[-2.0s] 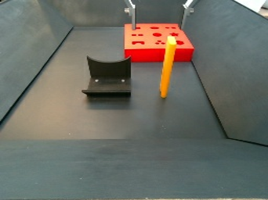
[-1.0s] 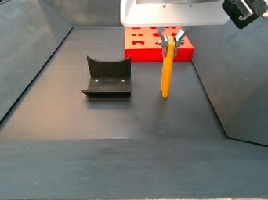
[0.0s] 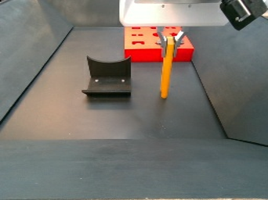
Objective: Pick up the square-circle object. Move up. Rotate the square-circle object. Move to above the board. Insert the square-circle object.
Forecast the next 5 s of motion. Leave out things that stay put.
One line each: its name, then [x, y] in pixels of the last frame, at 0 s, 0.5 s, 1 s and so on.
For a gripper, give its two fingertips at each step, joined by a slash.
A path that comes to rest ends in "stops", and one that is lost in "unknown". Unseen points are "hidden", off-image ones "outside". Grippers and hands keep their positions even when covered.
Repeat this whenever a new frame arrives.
yellow two-pronged square-circle peg: [167, 67] [170, 50] [172, 28] [173, 19] [173, 18] [173, 18] [173, 18] [173, 20] [171, 32] [168, 52] [168, 54]
gripper: [160, 55]/[176, 55] [163, 38]/[180, 38] [166, 4]/[183, 5] outside/[185, 1] outside/[184, 2] outside/[182, 2] outside/[180, 2] outside/[177, 2] [171, 18]/[174, 24] [167, 42]/[170, 49] [166, 42]/[169, 49]

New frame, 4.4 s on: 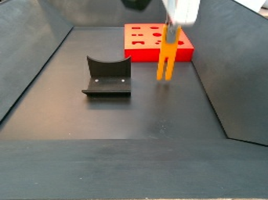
gripper: [168, 38]/[170, 45] [166, 42]/[169, 49] [166, 42]/[169, 49] [165, 33]/[171, 48] [169, 12]/[179, 24] [164, 15]/[185, 27] [159, 16]/[190, 26] [156, 18]/[192, 24] [156, 20]/[192, 22] [155, 31]/[190, 31] [154, 50]/[185, 50]

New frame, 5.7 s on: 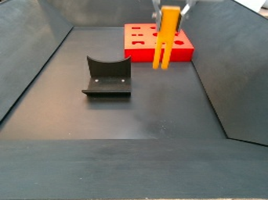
yellow two-pronged square-circle peg: [166, 36] [166, 14] [167, 0] [168, 0] hidden hidden hidden [167, 1] [171, 4] [174, 6] [176, 6]
gripper: [160, 29]/[175, 30] [160, 3]/[177, 4] outside outside outside outside outside outside outside outside outside

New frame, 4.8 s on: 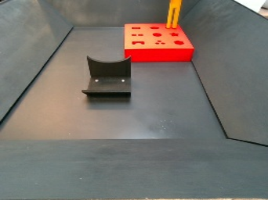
yellow two-pronged square-circle peg: [175, 6] [178, 6] [174, 7] [174, 8] [173, 9] [173, 9] [173, 9] [173, 9] [173, 10] stops
gripper: outside outside outside [170, 2]/[180, 2] [170, 2]/[180, 2] [170, 2]/[179, 2] [170, 1]/[179, 1] [170, 1]/[179, 1] [172, 4]/[181, 4] [170, 5]/[180, 5] [167, 9]/[176, 8]

